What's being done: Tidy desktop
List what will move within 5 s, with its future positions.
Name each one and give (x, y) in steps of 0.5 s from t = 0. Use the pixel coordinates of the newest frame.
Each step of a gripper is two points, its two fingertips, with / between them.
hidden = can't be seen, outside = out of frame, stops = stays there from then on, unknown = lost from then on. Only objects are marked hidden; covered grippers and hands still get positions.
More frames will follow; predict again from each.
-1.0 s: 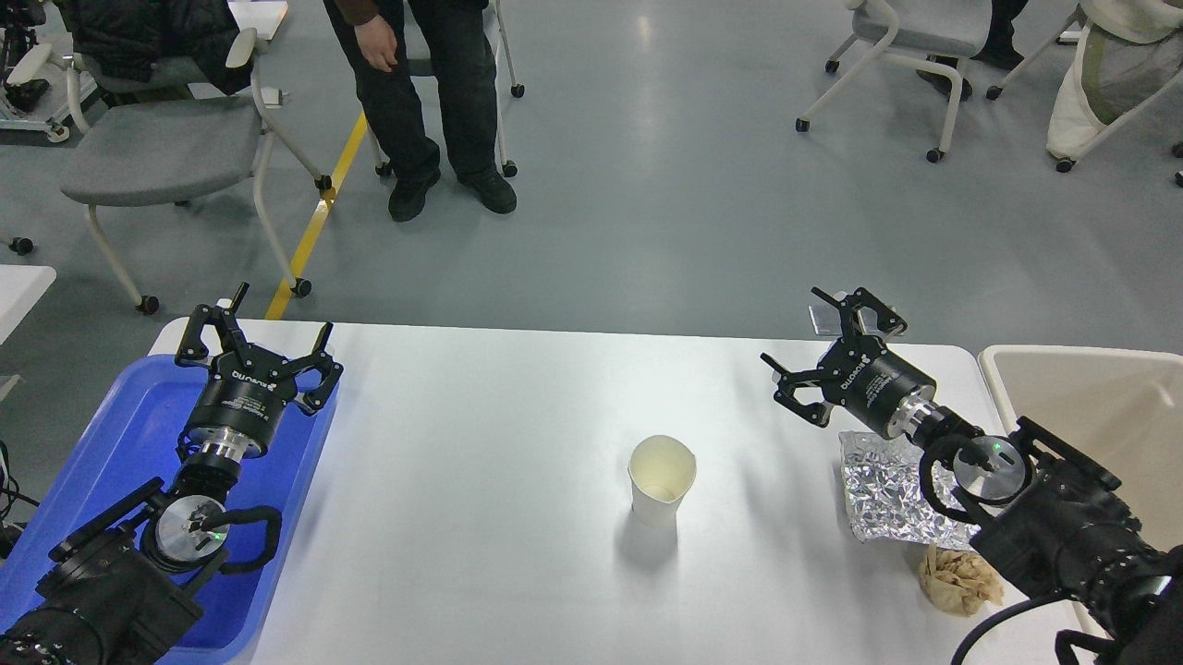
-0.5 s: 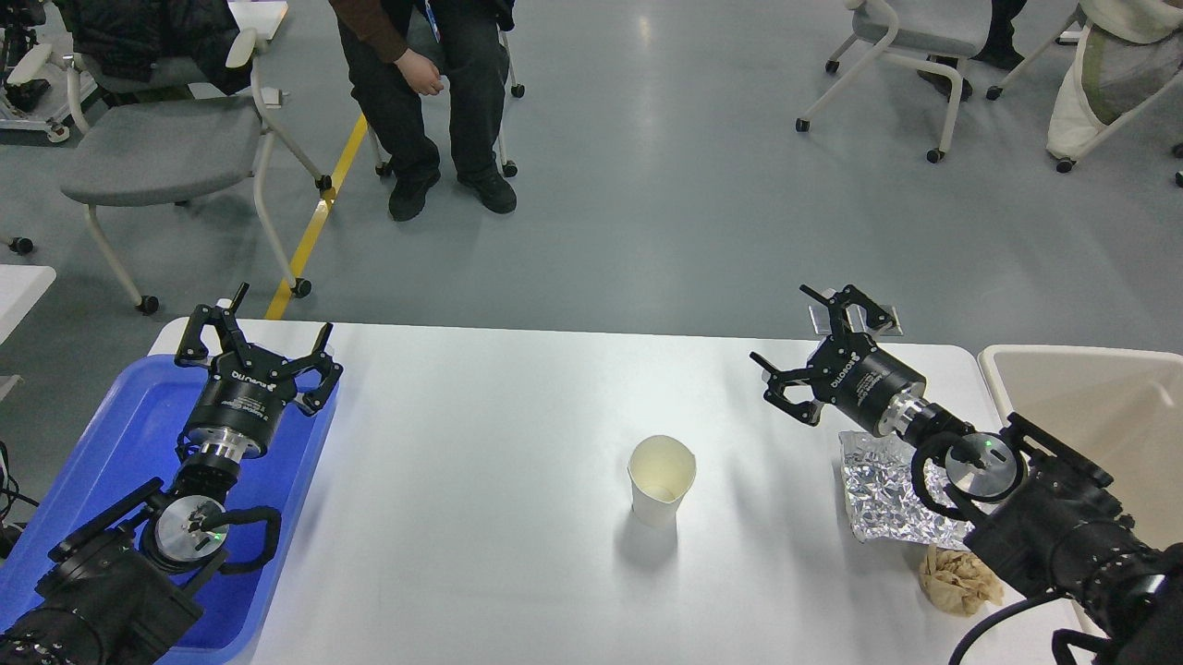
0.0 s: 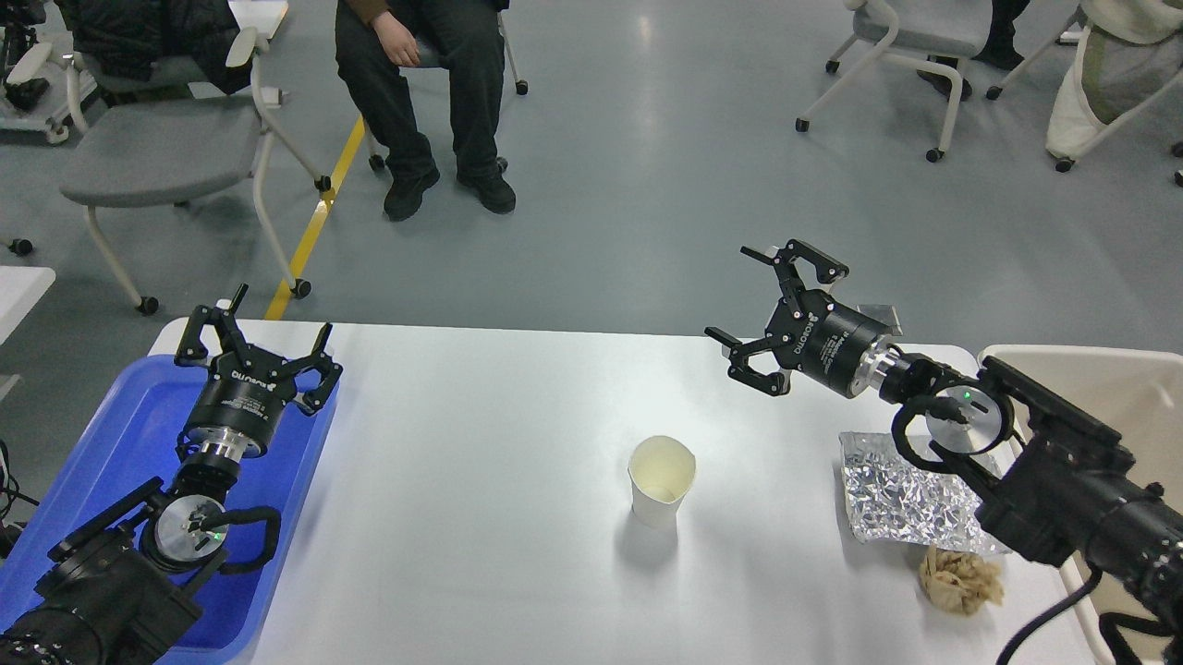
white paper cup: (660, 480) (660, 480) (660, 480) (660, 480) (660, 480) (660, 480) (661, 481) (668, 474) (692, 424) (783, 277) (944, 212)
robot's right gripper: (748, 237)/(713, 310) (715, 201)/(704, 286) (641, 288)/(684, 349) (615, 405)/(683, 410) (650, 435)/(715, 425) (659, 456)/(722, 449) (653, 462)/(694, 459) (669, 463)/(669, 463) (694, 410)/(694, 410) (770, 257)/(770, 257) (995, 145)/(995, 145)

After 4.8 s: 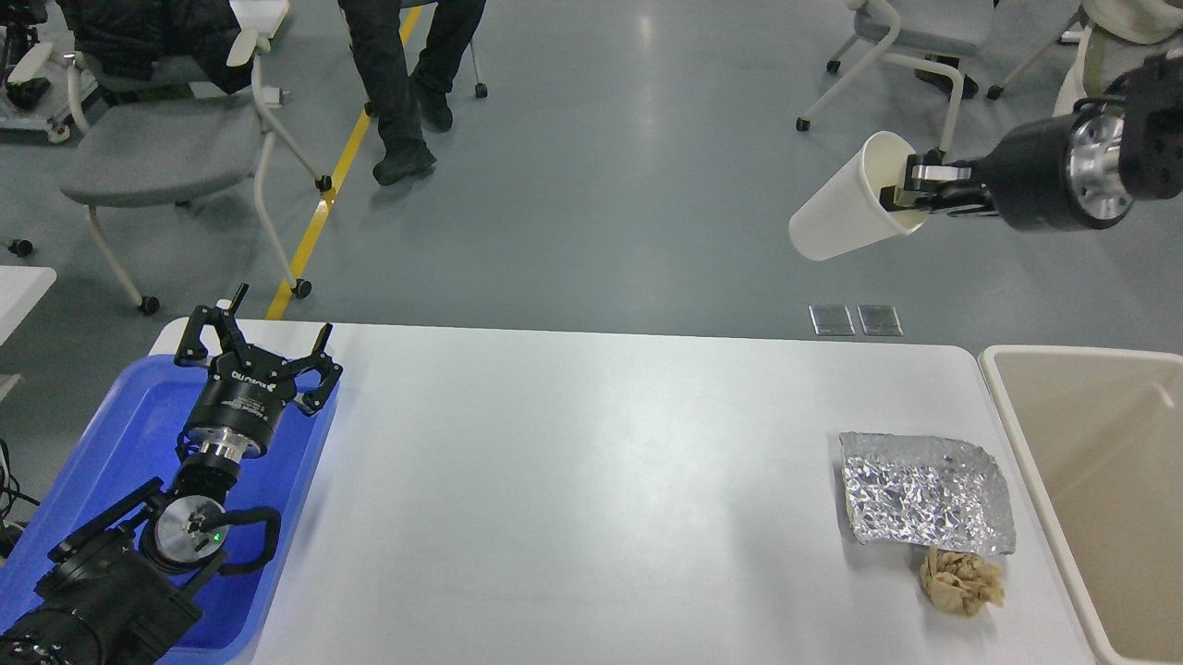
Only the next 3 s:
white paper cup: (858, 198) (1044, 229) (1177, 251) hidden (1121, 504) (1081, 534) hidden
robot's right gripper: (866, 179)/(866, 179) (1149, 173)/(1149, 173) outside outside (1165, 529)/(1165, 529) (1180, 496)/(1154, 565) (1179, 394)/(1130, 455)

